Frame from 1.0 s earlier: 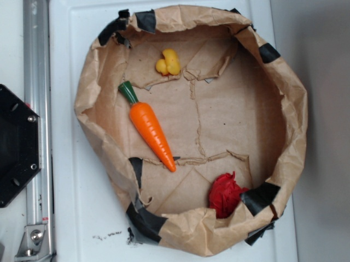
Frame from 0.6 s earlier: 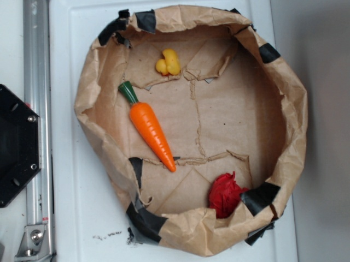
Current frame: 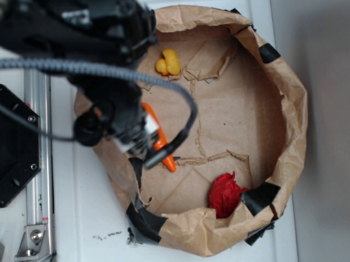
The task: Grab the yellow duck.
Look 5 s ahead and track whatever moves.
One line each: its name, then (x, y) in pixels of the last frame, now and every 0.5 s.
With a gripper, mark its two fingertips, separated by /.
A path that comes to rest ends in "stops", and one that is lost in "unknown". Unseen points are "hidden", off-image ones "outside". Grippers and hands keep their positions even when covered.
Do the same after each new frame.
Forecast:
black robot gripper: (112, 128)/(137, 112) (150, 90)/(162, 102) (189, 52)/(187, 93) (183, 50)/(182, 91) (178, 48)/(176, 88) (173, 50)/(169, 90) (171, 57)/(163, 94) (168, 49)/(163, 88) (168, 43)/(163, 81) (172, 47)/(163, 81) (171, 55)/(165, 75)

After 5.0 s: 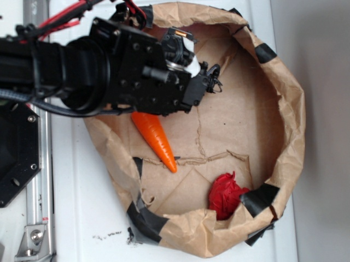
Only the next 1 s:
black robot gripper: (171, 55)/(165, 75) (173, 58)/(168, 79) (186, 81)/(183, 105)

